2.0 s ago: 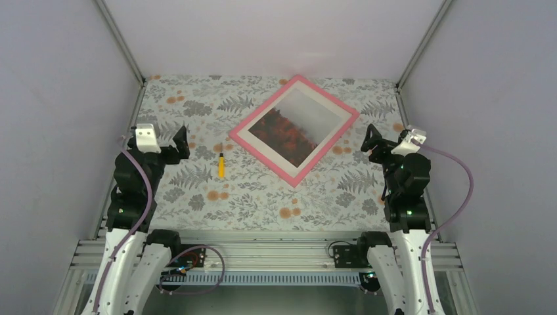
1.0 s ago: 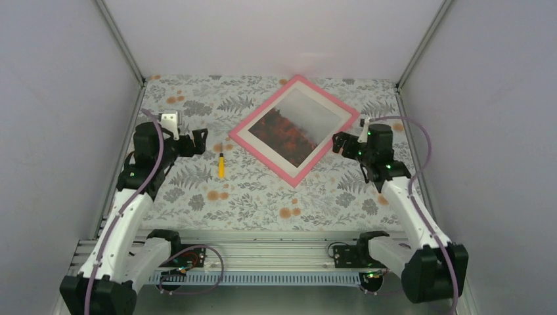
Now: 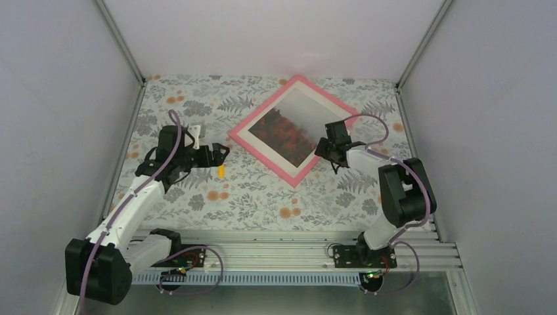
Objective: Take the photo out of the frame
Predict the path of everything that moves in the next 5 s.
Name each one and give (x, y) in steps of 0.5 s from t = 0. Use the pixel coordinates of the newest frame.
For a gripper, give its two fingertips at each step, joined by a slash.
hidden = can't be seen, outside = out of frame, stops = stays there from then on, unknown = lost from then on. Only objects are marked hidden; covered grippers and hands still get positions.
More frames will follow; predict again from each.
pink picture frame: (294, 129) (294, 129) (294, 131) (290, 148) (284, 153) (281, 149) (281, 149) (281, 149) (281, 152) (277, 146) (273, 139)
robot's left gripper: (207, 151)/(229, 150) (209, 152)/(230, 151) (209, 153)/(232, 152) (216, 157)/(238, 158) (223, 161)/(246, 163) (224, 168)/(246, 169) (231, 173)/(245, 173) (235, 173)/(245, 173) (236, 171)/(241, 171) (230, 166)/(235, 166) (227, 155)/(232, 155)
robot's right gripper: (319, 147)/(332, 153) (318, 146)/(328, 151) (323, 149)/(327, 151) (328, 158)/(331, 159) (322, 155)/(325, 155) (317, 146)/(324, 146) (311, 143)/(328, 143) (307, 152)/(328, 150) (291, 164)/(314, 157) (271, 185)/(292, 168) (262, 199)/(279, 177)

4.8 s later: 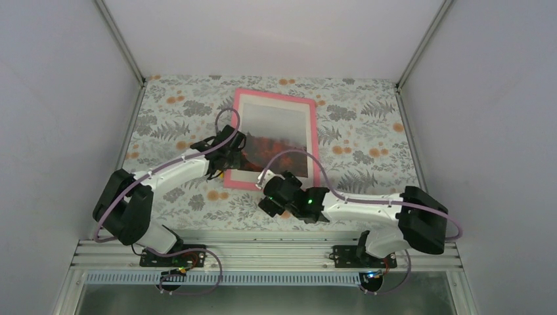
pink picture frame: (273, 139) (272, 139) (274, 138) (276, 138) (276, 133) (271, 114) (285, 110) (290, 118) (281, 129) (272, 137) (272, 140)
robot's left gripper: (227, 157)/(233, 157) (226, 155)/(231, 155) (226, 156)/(231, 156) (228, 149)/(234, 148) (202, 132)/(215, 128) (187, 132)/(206, 125) (195, 144)/(213, 137) (215, 159)/(230, 151) (230, 170)/(242, 160) (239, 174)/(245, 167) (240, 175)/(243, 172)
robot's right gripper: (262, 199)/(280, 177) (267, 192)/(280, 174) (268, 183)/(277, 171) (273, 177)/(275, 174) (272, 171)/(274, 168) (275, 150)/(279, 148) (286, 141)/(290, 141) (291, 146)/(294, 148) (289, 156)/(290, 159) (283, 164)/(284, 167) (286, 171)/(292, 184)

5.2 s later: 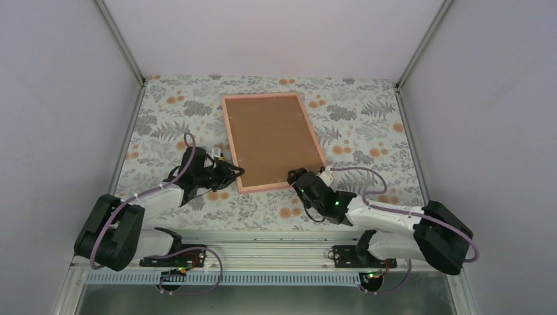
pink picture frame: (272, 141) (276, 143) (278, 146) (278, 150) (278, 151) (278, 151) (278, 151) (277, 151) (275, 151) (265, 148) (256, 146)
yellow screwdriver: (221, 164) (221, 164) (221, 164) (221, 164) (221, 164) (221, 164) (221, 164) (221, 164) (219, 164) (226, 162) (240, 160)
robot's left gripper: (240, 174)/(243, 171) (240, 173)/(244, 171) (240, 181)/(243, 179) (238, 183)/(243, 181) (223, 182)/(235, 178) (207, 166)/(224, 162) (210, 168)/(224, 166) (216, 168)/(224, 167) (216, 167)/(220, 166) (216, 163)/(220, 163) (228, 163)/(232, 164)
robot's right gripper: (290, 172)/(301, 188) (304, 162)/(324, 175) (309, 158)/(331, 166) (302, 166)/(324, 171) (301, 165)/(323, 169) (302, 163)/(325, 166) (302, 163)/(324, 166) (300, 164)/(322, 167) (297, 166)/(319, 168) (280, 166)/(301, 166) (271, 164)/(291, 165)

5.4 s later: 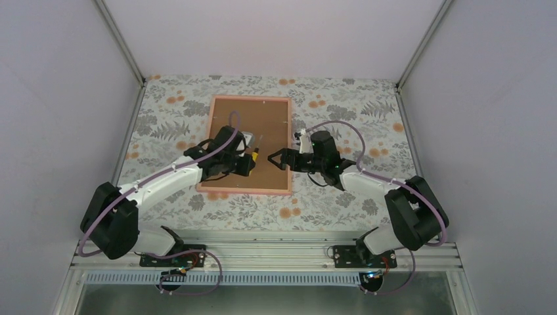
yellow screwdriver: (253, 158) (267, 164) (272, 165) (275, 166) (276, 172) (276, 170) (275, 169) (269, 167) (260, 169) (261, 171) (261, 173)
robot's left gripper: (250, 164)/(254, 165) (265, 167)/(269, 169) (269, 169)/(273, 171) (267, 165)/(274, 169) (269, 163)/(279, 169) (274, 165)/(281, 169) (278, 168)/(281, 169) (271, 168)/(275, 169) (257, 172)/(261, 173) (259, 175)/(263, 177) (259, 177)/(262, 179)
robot's right gripper: (268, 158)/(283, 160) (269, 154)/(277, 158) (271, 155)/(273, 156) (273, 158)/(273, 159) (276, 159)/(276, 160) (277, 158)/(277, 159) (278, 158)/(278, 159) (280, 158)/(281, 162) (286, 155)/(296, 159) (285, 169)/(297, 171) (283, 172)/(292, 172)

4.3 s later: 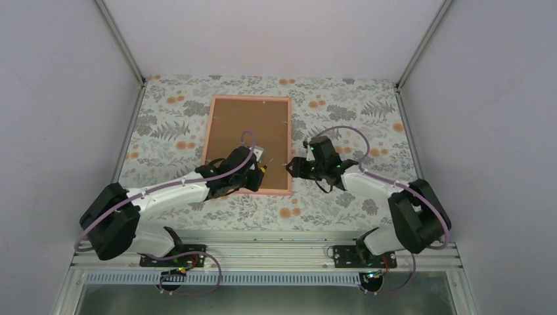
pink picture frame: (248, 144) (248, 144) (248, 144) (241, 152) (241, 153) (240, 153) (240, 153) (240, 154) (238, 154) (236, 156) (234, 157)
robot's left gripper: (259, 173)/(262, 174) (259, 176)/(262, 178) (260, 178)/(263, 179) (263, 182)/(267, 183) (265, 183)/(269, 184) (267, 181)/(271, 182) (270, 179)/(273, 180) (269, 177)/(273, 178) (270, 177)/(273, 178) (267, 177)/(270, 177) (254, 172)/(258, 171)
robot's right gripper: (287, 167)/(299, 169) (284, 172)/(294, 173) (285, 170)/(288, 170) (285, 171)/(288, 171) (286, 176)/(291, 175) (286, 177)/(289, 177) stops

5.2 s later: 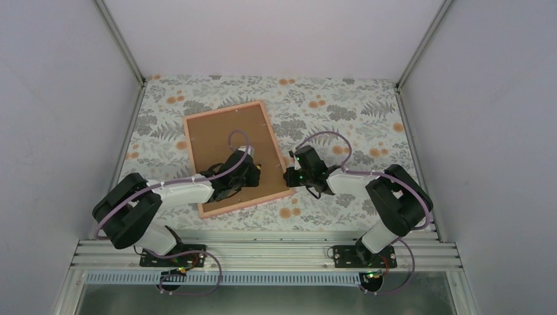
yellow screwdriver: (257, 171) (264, 177) (267, 179) (267, 178) (268, 178) (266, 177) (256, 172) (256, 173) (264, 171) stops
robot's left gripper: (256, 172)/(259, 172) (264, 179)/(268, 179) (267, 180)/(270, 181) (267, 179)/(271, 179) (267, 179)/(271, 180) (266, 178)/(269, 178) (253, 174)/(257, 174) (254, 176)/(258, 176) (264, 172)/(268, 172) stops

